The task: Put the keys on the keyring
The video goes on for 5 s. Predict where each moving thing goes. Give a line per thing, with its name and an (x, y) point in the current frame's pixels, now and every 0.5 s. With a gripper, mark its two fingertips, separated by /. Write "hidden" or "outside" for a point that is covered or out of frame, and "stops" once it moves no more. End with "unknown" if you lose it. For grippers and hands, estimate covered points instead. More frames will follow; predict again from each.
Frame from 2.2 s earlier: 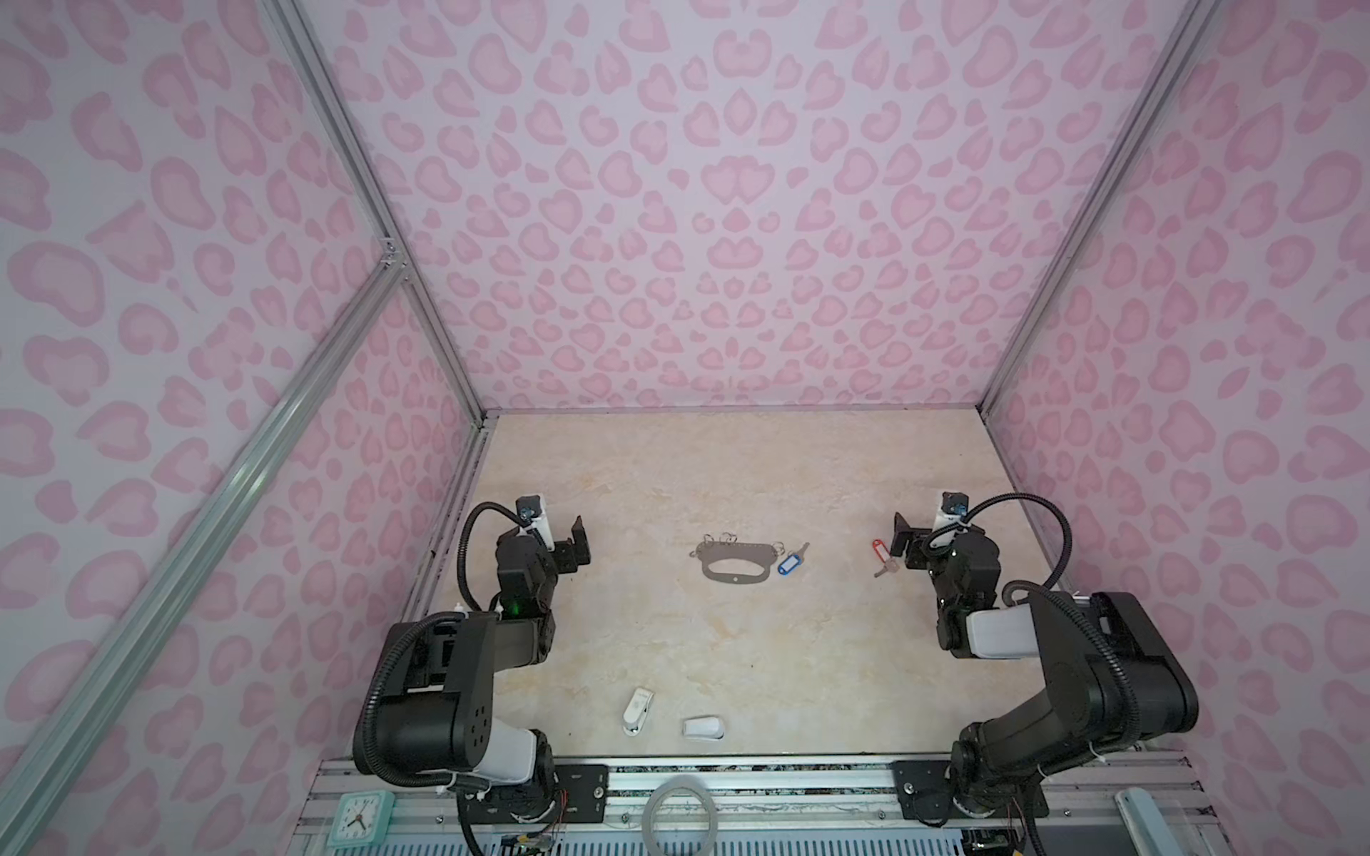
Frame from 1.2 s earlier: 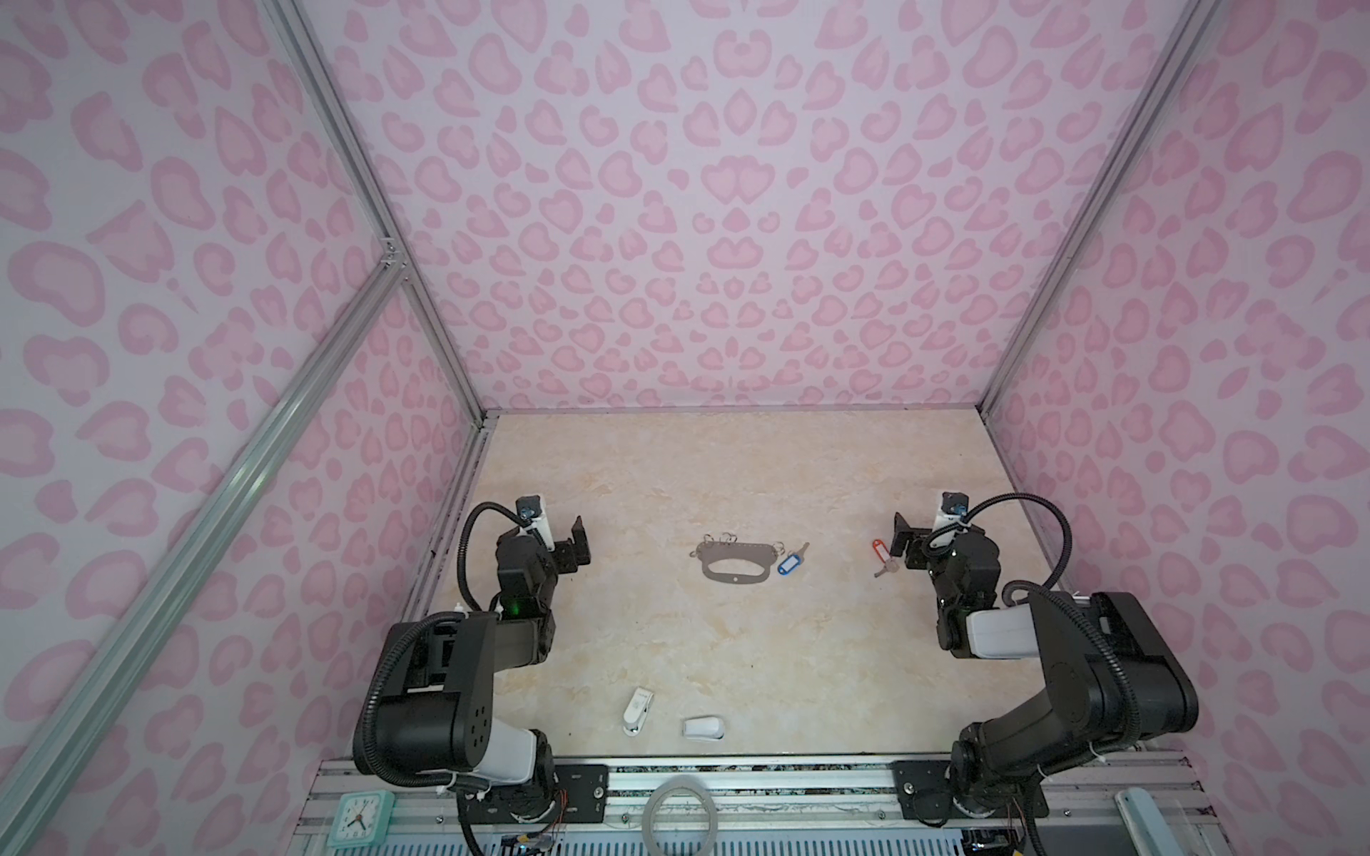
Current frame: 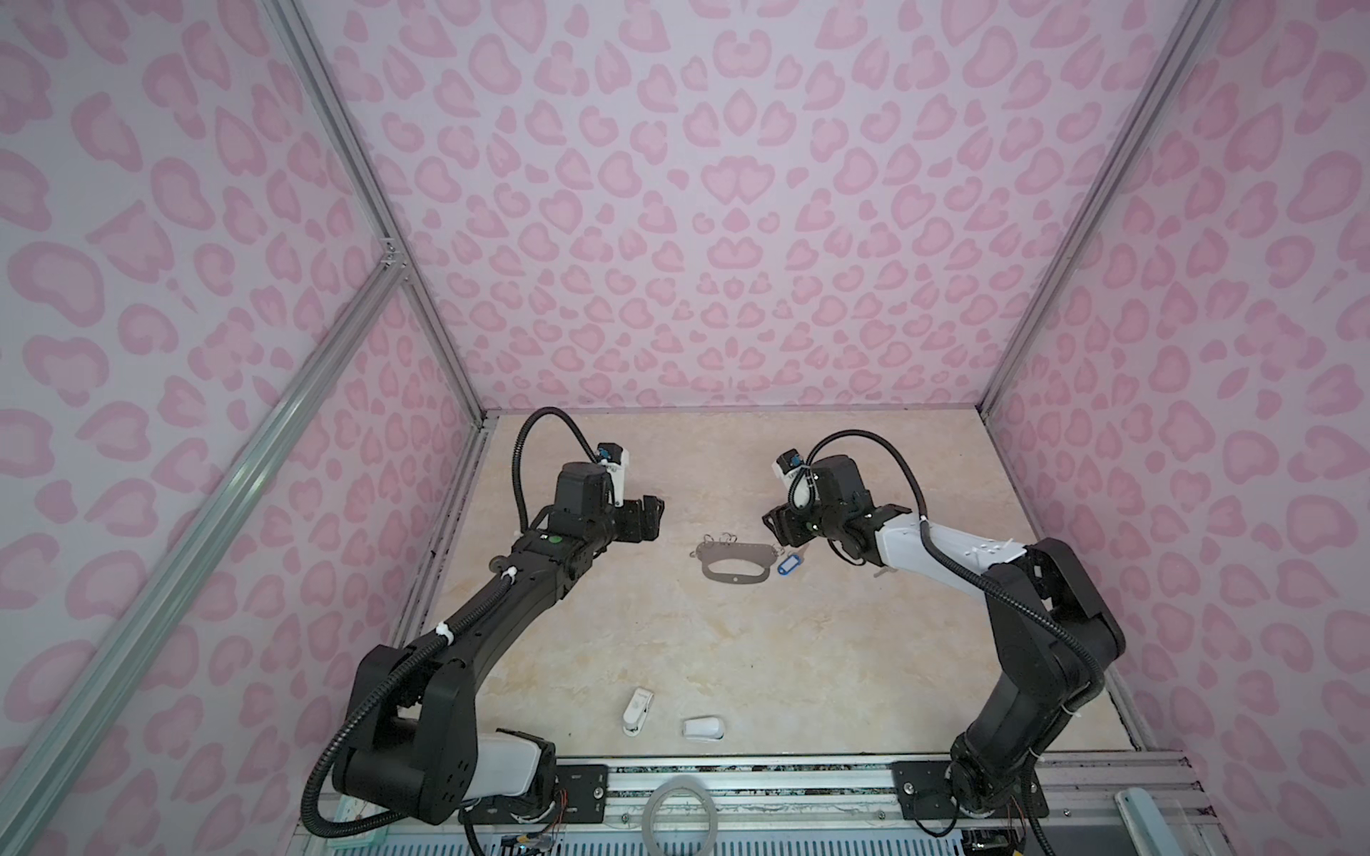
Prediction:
robot's left gripper: (616, 501)/(659, 503) (634, 521)/(674, 526) (629, 529)/(669, 530) (603, 533)/(640, 521) (599, 536)/(637, 524) (598, 534)/(637, 524) (597, 532)/(636, 523) (598, 531)/(637, 523) (582, 509)/(627, 510) (627, 513)/(653, 536) (677, 529)/(692, 554)
robot's right gripper: (765, 518)/(792, 503) (764, 551)/(788, 537) (730, 550)/(749, 533) (717, 565)/(724, 547) (708, 559)/(709, 547) (698, 559)/(698, 550) (698, 557)/(697, 549) (697, 552)/(697, 551) (701, 535)/(701, 534) (719, 535)/(719, 535) (725, 541)/(725, 541)

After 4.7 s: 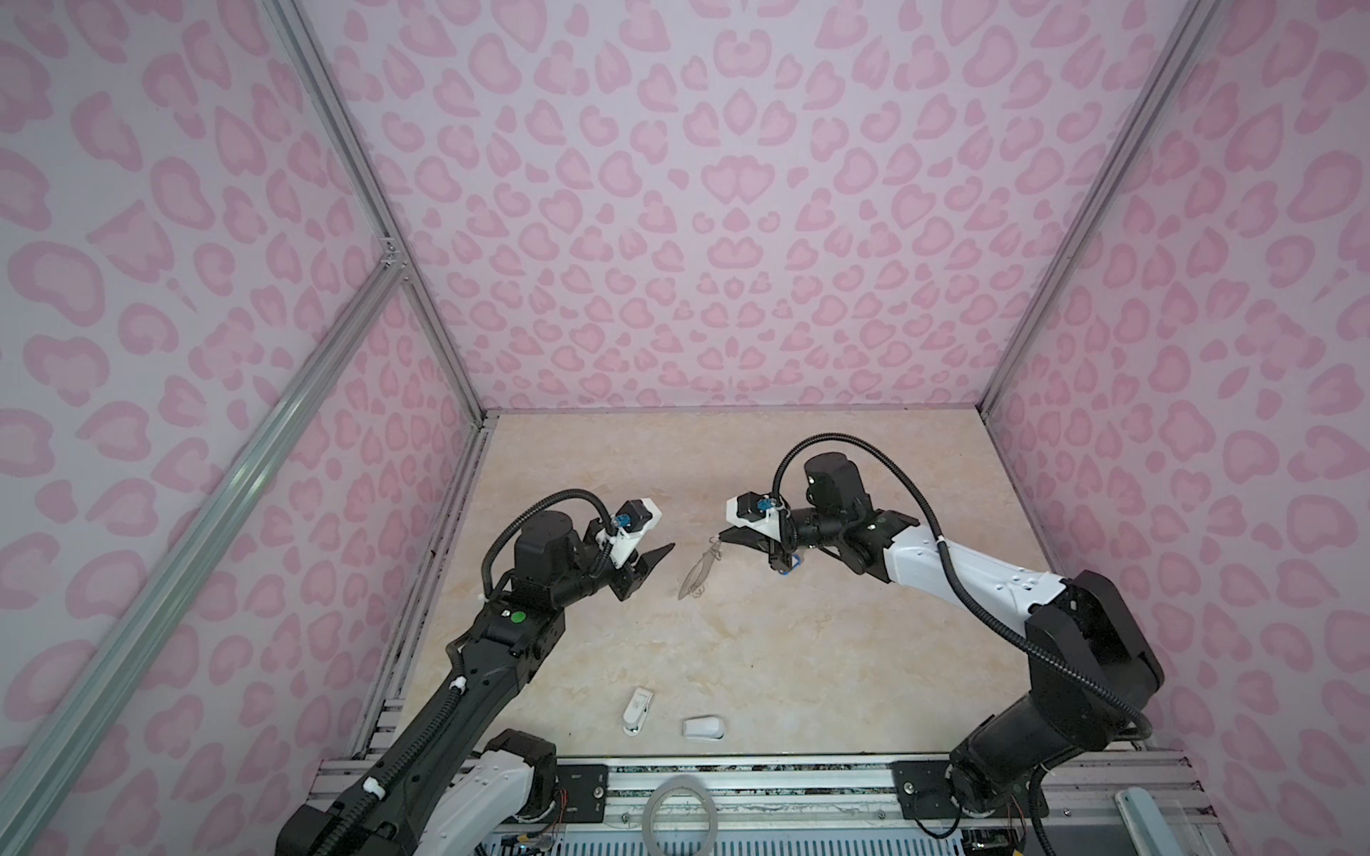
large metal keyring holder: (700, 569) (721, 567) (729, 570) (737, 573) stops
robot's left gripper: (653, 521)/(671, 544) (692, 538)/(705, 563) (710, 541)/(718, 556) (723, 545)/(724, 546) (728, 545)/(728, 545) (739, 547)/(739, 547) (740, 552)/(740, 552) (737, 545)/(742, 565) (724, 552)/(730, 568) (734, 550)/(738, 559) (737, 552)/(739, 558)
robot's right gripper: (721, 537)/(721, 536) (725, 543)/(725, 542) (725, 544)/(725, 543) (728, 544)/(728, 543) (754, 545)/(755, 532) (747, 551)/(748, 539) stops

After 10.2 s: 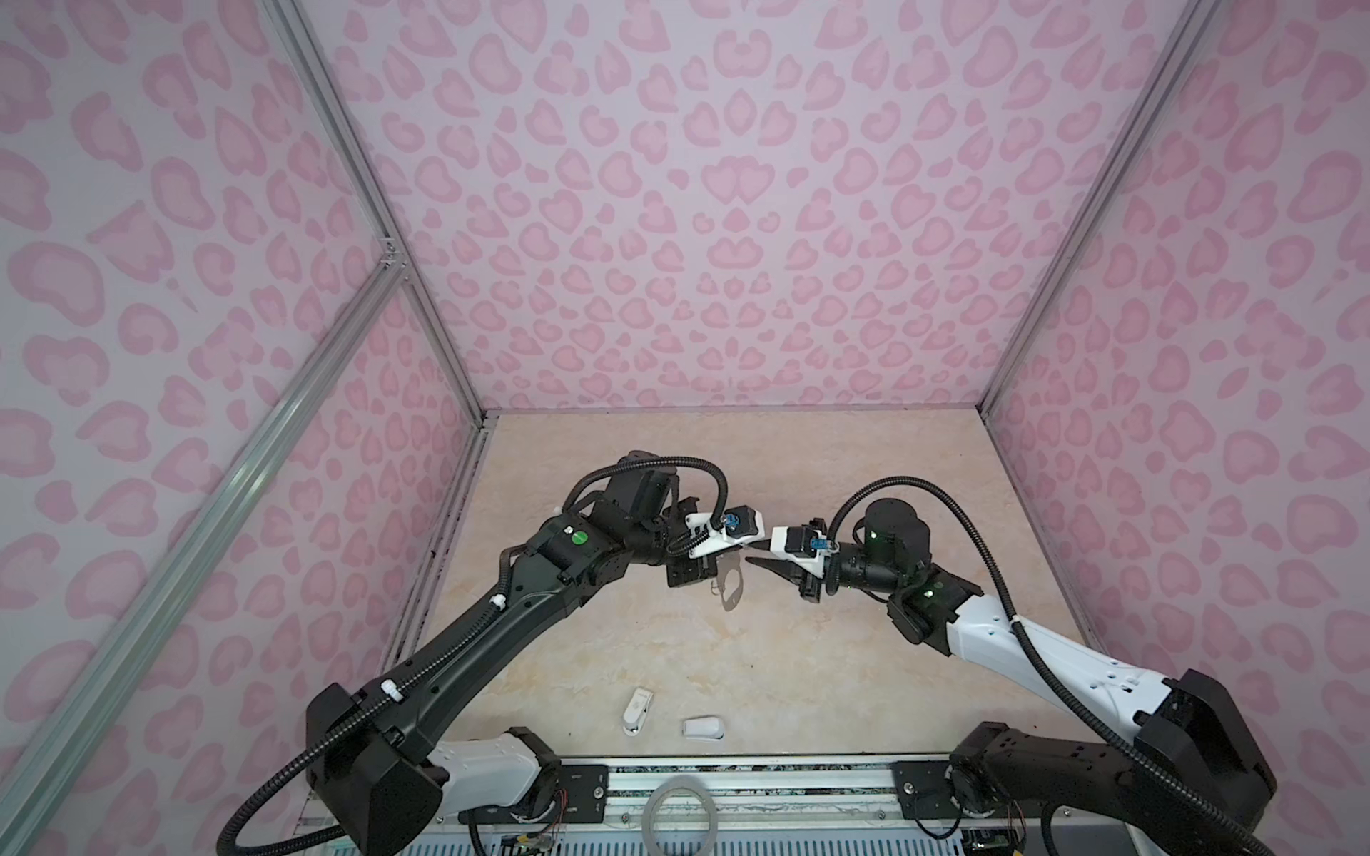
large metal keyring holder: (728, 578) (728, 580) (730, 586) (741, 579) (741, 582) (741, 587) (741, 602) (751, 601) (763, 597) stops
robot's left gripper: (739, 545)/(739, 546) (737, 550)/(737, 550) (739, 549)/(740, 563) (725, 551)/(729, 566) (735, 545)/(738, 553) (742, 553)/(742, 553) (742, 564)/(742, 565) (748, 564)/(748, 564) (758, 556)/(758, 557) stops
robot's right gripper: (747, 558)/(749, 546) (745, 551)/(747, 544) (746, 552)/(746, 551) (749, 550)/(749, 548) (748, 551)/(748, 549) (749, 555)/(752, 541) (777, 586)/(783, 563) (768, 586)/(774, 566) (772, 576)/(777, 560) (774, 565)/(778, 554) (771, 561)/(772, 556)

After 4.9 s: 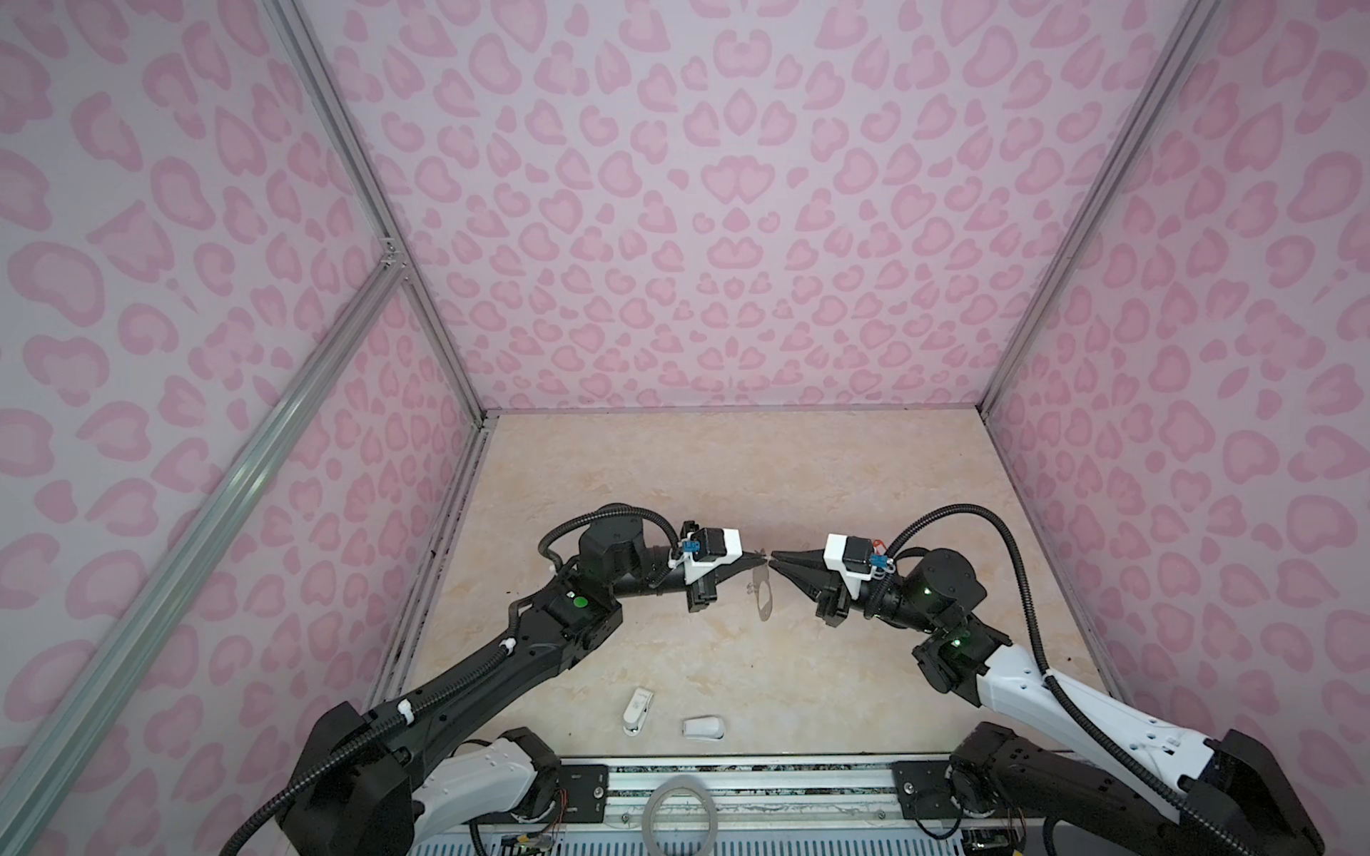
robot's left gripper: (765, 560)/(765, 560) (763, 557)/(765, 564) (758, 544)/(759, 562) (765, 558)/(765, 572) (765, 562)/(765, 563) (766, 550)/(766, 551) (776, 538)/(776, 538) (783, 539)/(783, 540) (784, 543)/(784, 543) stops

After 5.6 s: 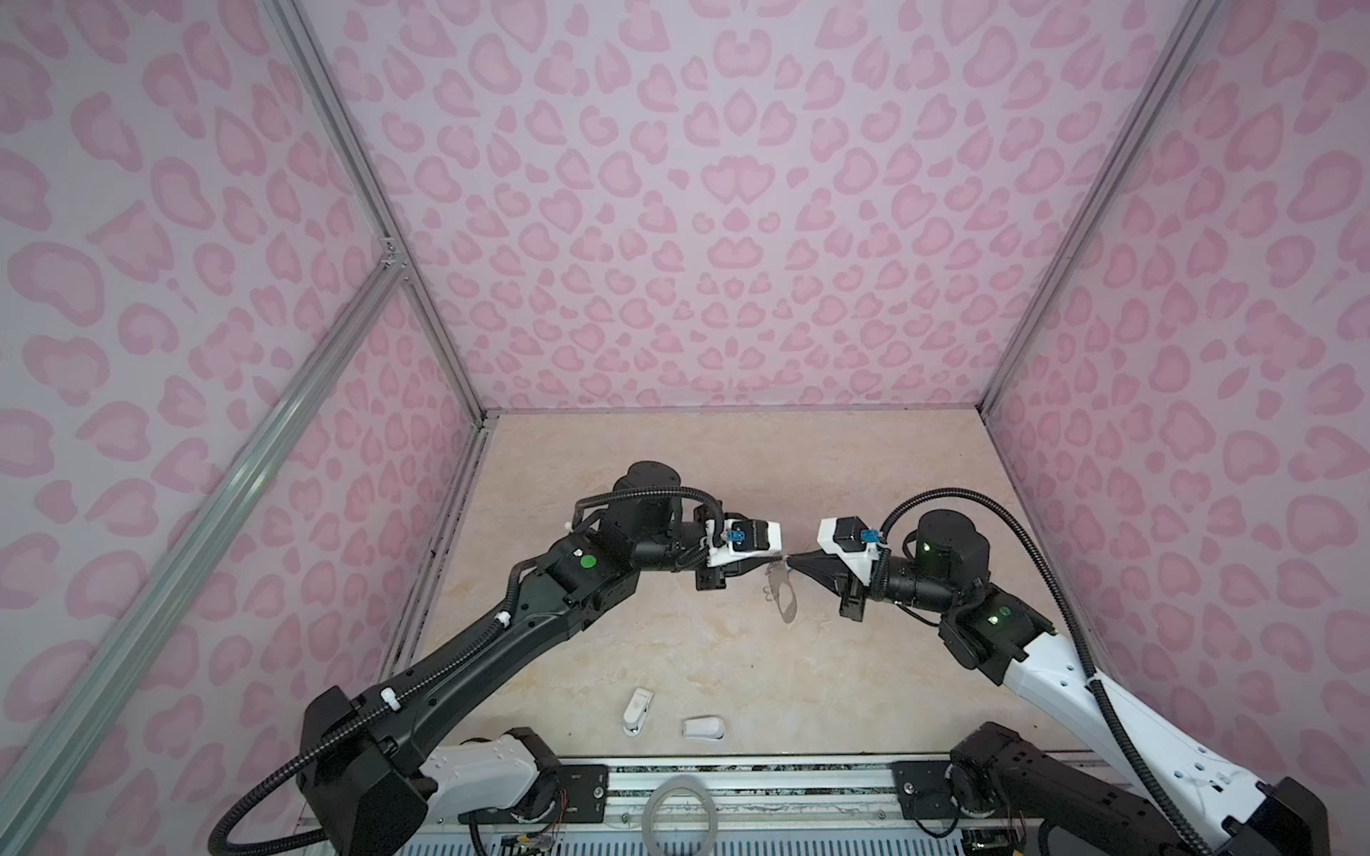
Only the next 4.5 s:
robot's left gripper: (777, 535)/(779, 555) (783, 552)/(783, 569) (785, 552)/(785, 563) (786, 559)/(786, 560) (787, 554)/(787, 554) (797, 541)/(797, 542) (804, 535)/(804, 536) (807, 543)/(807, 544) stops
robot's right gripper: (788, 561)/(789, 560) (787, 563)/(787, 563) (786, 562)/(786, 561) (787, 564)/(787, 564) (806, 565)/(811, 551) (802, 561)/(807, 549) (797, 558)/(801, 546) (809, 548)/(813, 538) (811, 549)/(811, 548) (808, 549)/(808, 548)

